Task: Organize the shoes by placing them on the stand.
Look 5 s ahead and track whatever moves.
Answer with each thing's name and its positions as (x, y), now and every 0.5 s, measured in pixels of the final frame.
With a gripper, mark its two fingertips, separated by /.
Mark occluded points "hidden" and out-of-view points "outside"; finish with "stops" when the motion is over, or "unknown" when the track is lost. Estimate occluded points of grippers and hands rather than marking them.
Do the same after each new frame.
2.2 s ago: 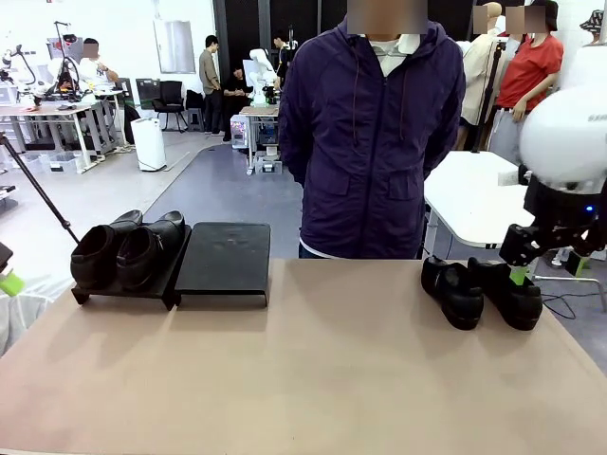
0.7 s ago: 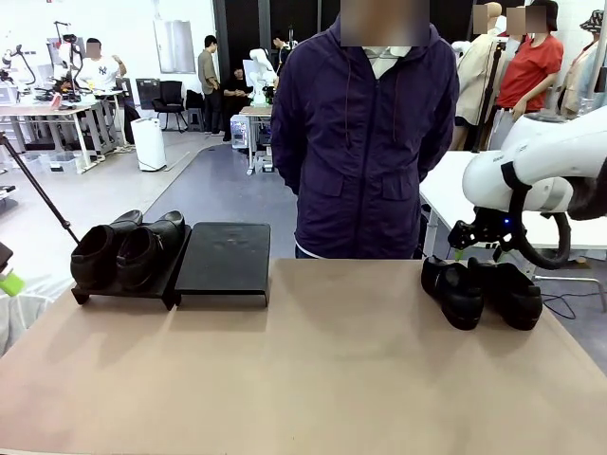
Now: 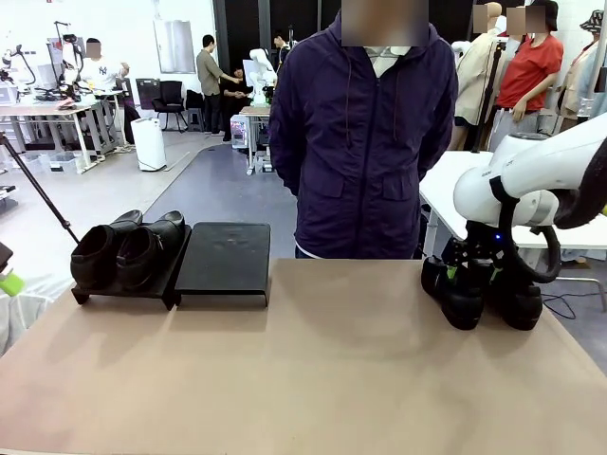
black leather shoe: (452, 292) (452, 292) (452, 292) (450, 292) (451, 278) (472, 266) (490, 291) (486, 300) (417, 306) (327, 320) (287, 345)
robot's right gripper: (489, 276)/(453, 274) (488, 281)/(454, 279) (479, 286)/(462, 285) (470, 286)/(469, 286) (468, 280)/(467, 280) (495, 239)/(494, 239) (520, 285)/(518, 285) (521, 291)/(519, 291) (443, 300)/(441, 300) (338, 314)/(336, 314) (299, 347)/(297, 347)

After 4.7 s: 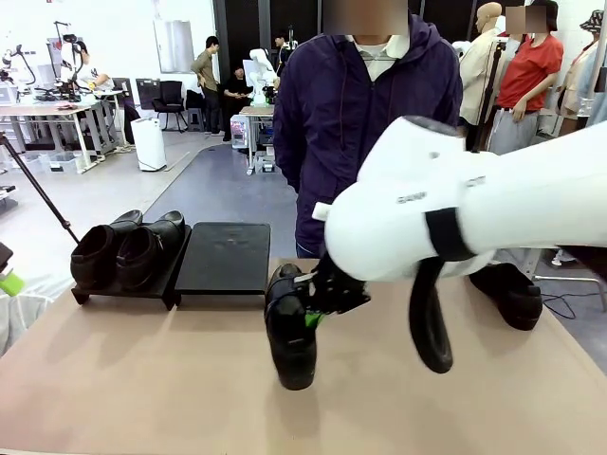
black leather shoe: (291, 326) (284, 357) (286, 373) stops
robot's left gripper: (15, 291)/outside (15, 291)/outside (15, 291)/outside (15, 291)/outside (15, 291)/outside (15, 291)/outside (15, 291)/outside (15, 291)/outside (15, 291)/outside (175, 325)/(122, 328) (318, 341)/(264, 339)
robot's right gripper: (312, 324)/(310, 324) (301, 354)/(299, 353) (304, 369)/(301, 369) (312, 365)/(287, 360) (399, 311)/(349, 302) (560, 331)/(518, 316) (569, 321)/(529, 307) stops

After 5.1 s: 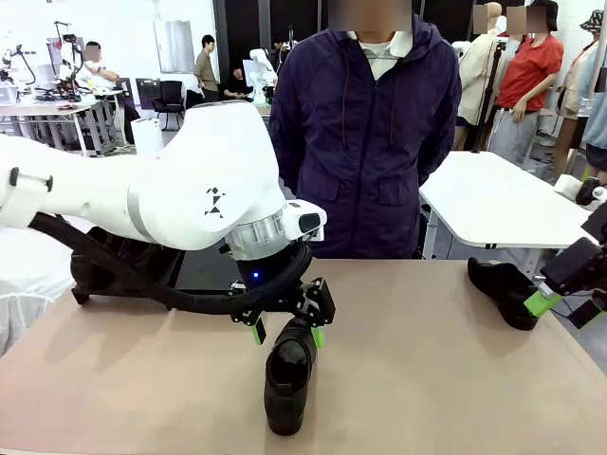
black leather shoe: (289, 375) (289, 375) (289, 375) (289, 375) (289, 375) (289, 375) (288, 369) (283, 339) (266, 315) (232, 300) (198, 285)
robot's left gripper: (320, 340)/(267, 337) (322, 341)/(269, 338) (322, 346)/(274, 343) (337, 360)/(289, 357) (336, 368)/(290, 365) (325, 369)/(299, 367) (312, 370)/(310, 370) (311, 365)/(309, 365) (273, 297)/(271, 297) (208, 305)/(206, 304) (221, 295)/(219, 295)

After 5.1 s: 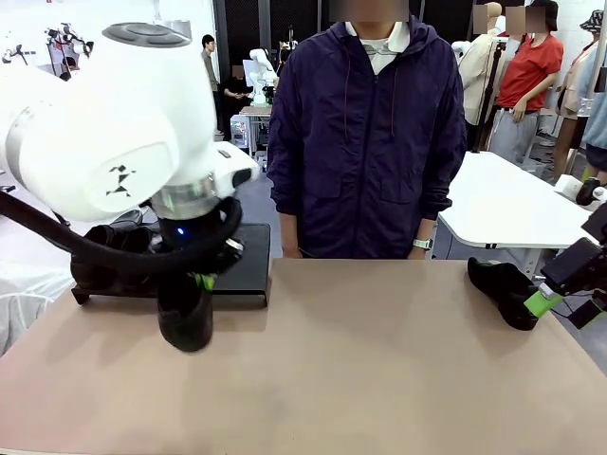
black leather shoe: (192, 282) (169, 239) (169, 231) (170, 234) (178, 239) (185, 244) (190, 247) (193, 249) stops
robot's left gripper: (211, 285)/(209, 285) (167, 242)/(166, 241) (184, 231)/(183, 231) (175, 240)/(173, 239) (180, 249)/(179, 248) (191, 244)/(190, 244) (197, 242)/(196, 242) (205, 239)/(193, 238) (215, 231)/(184, 227) (195, 228)/(154, 222) (106, 283)/(71, 280)

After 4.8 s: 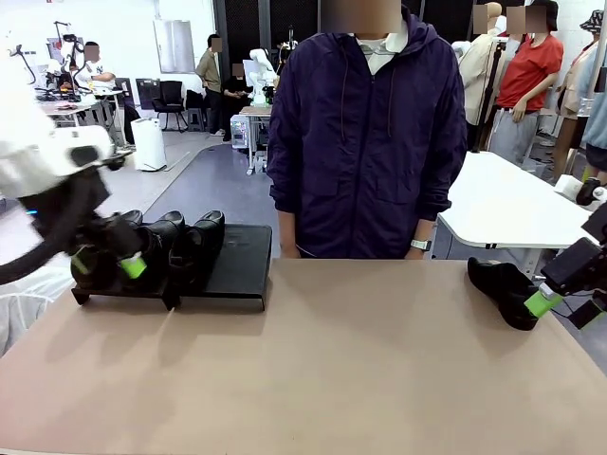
robot's left gripper: (144, 265)/(101, 260) (85, 280)/(55, 281) (97, 284)/(66, 282) stops
robot's right gripper: (572, 325)/(531, 310) (572, 325)/(531, 310) (572, 325)/(531, 310) (572, 325)/(531, 310) (584, 316)/(539, 322) (586, 300)/(545, 310) (568, 293)/(524, 294) (548, 289)/(506, 286) (540, 294)/(499, 291) (536, 287)/(496, 285) (528, 273)/(493, 275)

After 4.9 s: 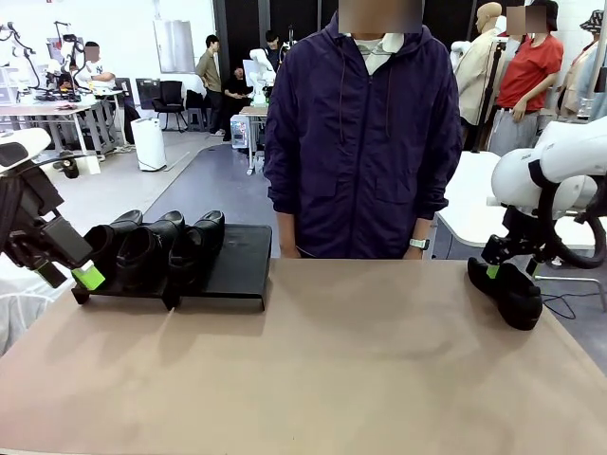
black leather shoe: (506, 292) (506, 292) (506, 292) (506, 292) (506, 292) (504, 292) (504, 293) (527, 275) (545, 319) (540, 337) (486, 347)
robot's right gripper: (529, 274)/(493, 275) (525, 277)/(489, 278) (516, 283)/(481, 283) (514, 290)/(479, 289) (509, 291)/(483, 291) (501, 294)/(493, 294) (500, 293)/(498, 293) (522, 270)/(520, 270) (548, 299)/(546, 299) (540, 333)/(538, 333) (485, 334)/(483, 334)

